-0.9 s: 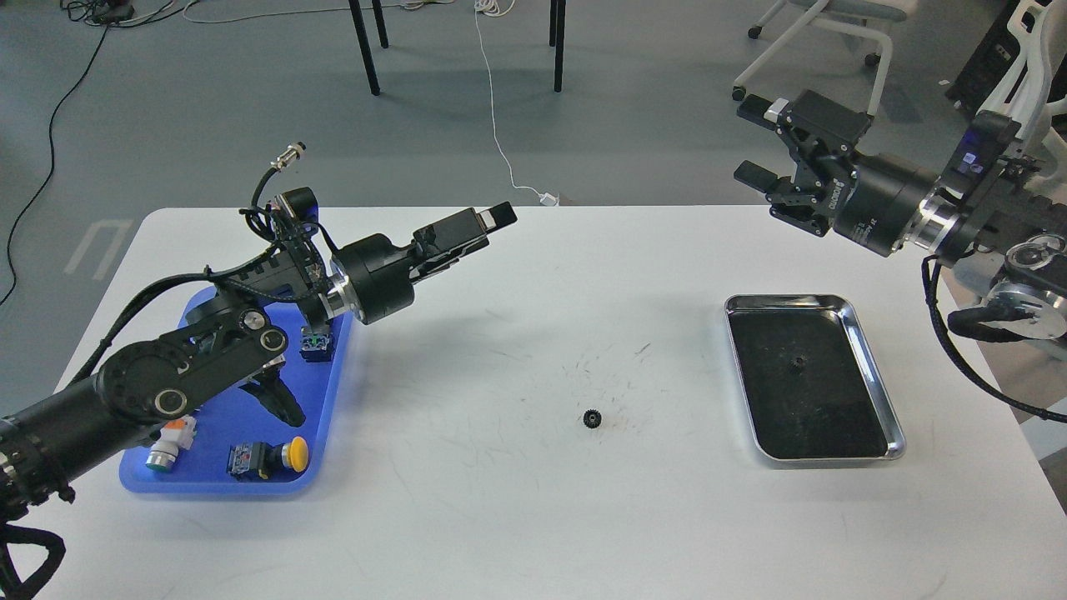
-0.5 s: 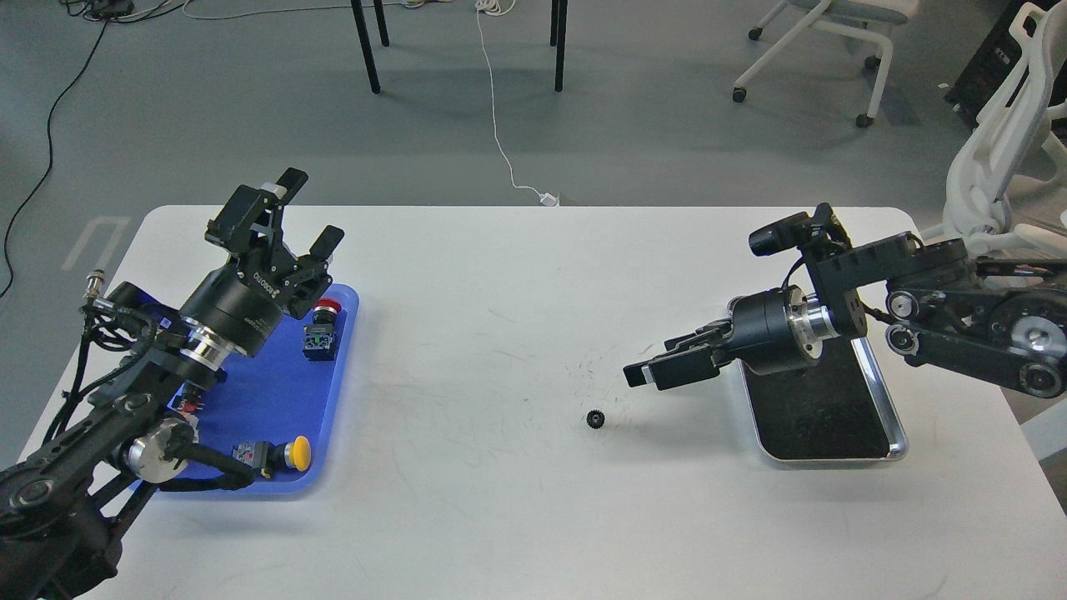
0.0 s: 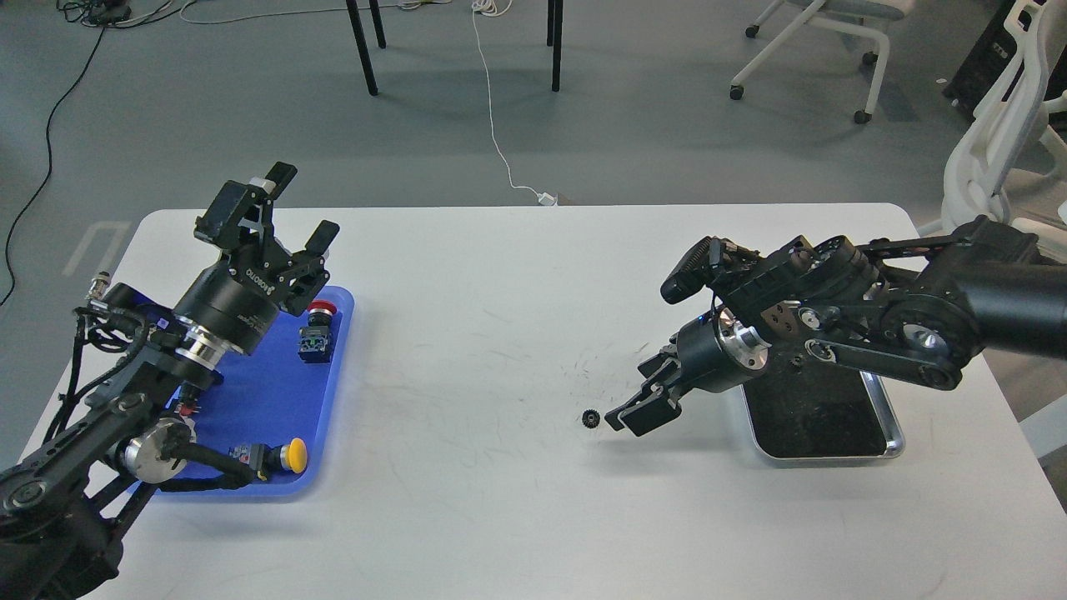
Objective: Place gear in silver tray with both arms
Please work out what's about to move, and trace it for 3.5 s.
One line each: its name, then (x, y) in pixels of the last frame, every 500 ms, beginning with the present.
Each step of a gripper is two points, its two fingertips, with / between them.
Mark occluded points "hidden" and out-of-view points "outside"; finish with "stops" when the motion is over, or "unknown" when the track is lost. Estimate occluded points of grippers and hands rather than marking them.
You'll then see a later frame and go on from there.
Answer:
small black gear: (592, 418) (592, 418) (592, 418) (592, 418) (710, 411) (822, 405) (819, 402) (815, 398)
robot's left gripper: (288, 168)/(332, 222) (296, 168)/(341, 222) (292, 169)/(339, 222) (291, 171)/(338, 224) (301, 173)/(348, 226) (314, 176)/(361, 229) stops
robot's right gripper: (605, 427)/(633, 382) (586, 436)/(603, 399) (583, 433)/(591, 414) (587, 425)/(591, 416) (721, 350)/(727, 342) (830, 404)/(840, 395) (795, 401)/(833, 364) (748, 202)/(776, 231)

